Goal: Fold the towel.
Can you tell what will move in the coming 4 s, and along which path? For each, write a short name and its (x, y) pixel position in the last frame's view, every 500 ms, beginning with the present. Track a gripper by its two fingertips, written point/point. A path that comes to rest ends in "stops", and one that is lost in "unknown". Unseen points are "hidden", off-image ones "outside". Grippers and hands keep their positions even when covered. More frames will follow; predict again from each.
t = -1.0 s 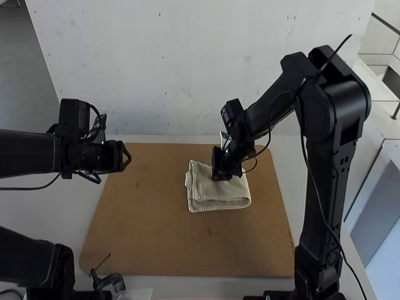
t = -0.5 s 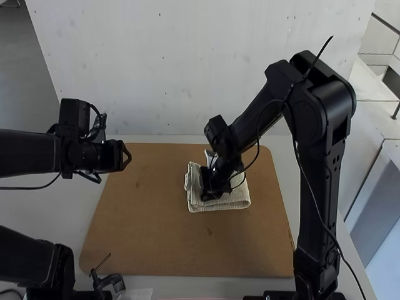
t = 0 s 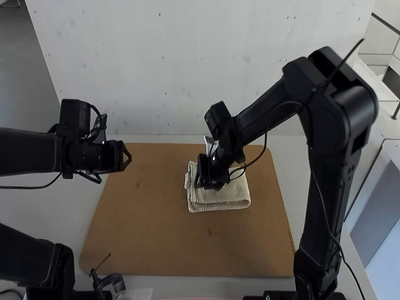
left gripper: (131, 156)/(131, 160) (122, 150)/(124, 152) (112, 143)/(116, 144) (90, 134)/(110, 138) (85, 129)/(107, 135) (82, 133)/(107, 141) (81, 137)/(109, 145) (80, 141)/(111, 149) (79, 144)/(113, 152)
right gripper: (196, 187)/(198, 186) (233, 156)/(236, 156) (270, 126)/(274, 127) (276, 131)/(285, 133) (273, 133)/(297, 139) (277, 129)/(312, 138) (279, 136)/(314, 144) (280, 143)/(316, 149) (281, 148)/(317, 154)

